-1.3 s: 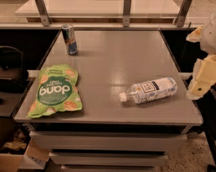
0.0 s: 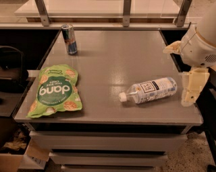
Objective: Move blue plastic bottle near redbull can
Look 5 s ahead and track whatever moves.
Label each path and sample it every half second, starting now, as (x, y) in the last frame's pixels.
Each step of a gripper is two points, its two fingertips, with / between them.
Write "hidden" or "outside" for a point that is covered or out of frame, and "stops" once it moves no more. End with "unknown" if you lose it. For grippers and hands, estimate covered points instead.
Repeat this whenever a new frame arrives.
clear plastic bottle with blue label: (150, 91) (150, 91) (150, 91) (150, 91) (150, 93) (150, 85) (151, 78) (151, 72) (146, 64) (131, 59) (116, 55)
robot gripper: (163, 51)/(185, 105) (154, 61)/(182, 110) (149, 69)/(177, 111) (146, 77)/(170, 109) (148, 85)/(161, 103) (149, 77)/(162, 95) (149, 69)/(162, 86) (149, 63)/(163, 80) (143, 57)/(157, 72) (127, 52)/(141, 66) (112, 47)/(126, 61)

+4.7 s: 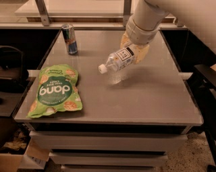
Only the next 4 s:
clear plastic bottle with blue label: (126, 57) (113, 53) (103, 48) (95, 45) (89, 46) (85, 47) stops
robot gripper: (122, 50)/(135, 64) (109, 46)/(123, 59) (100, 40)/(113, 53) (92, 38)/(105, 51) (87, 38)/(99, 51) (84, 39)/(96, 52) stops

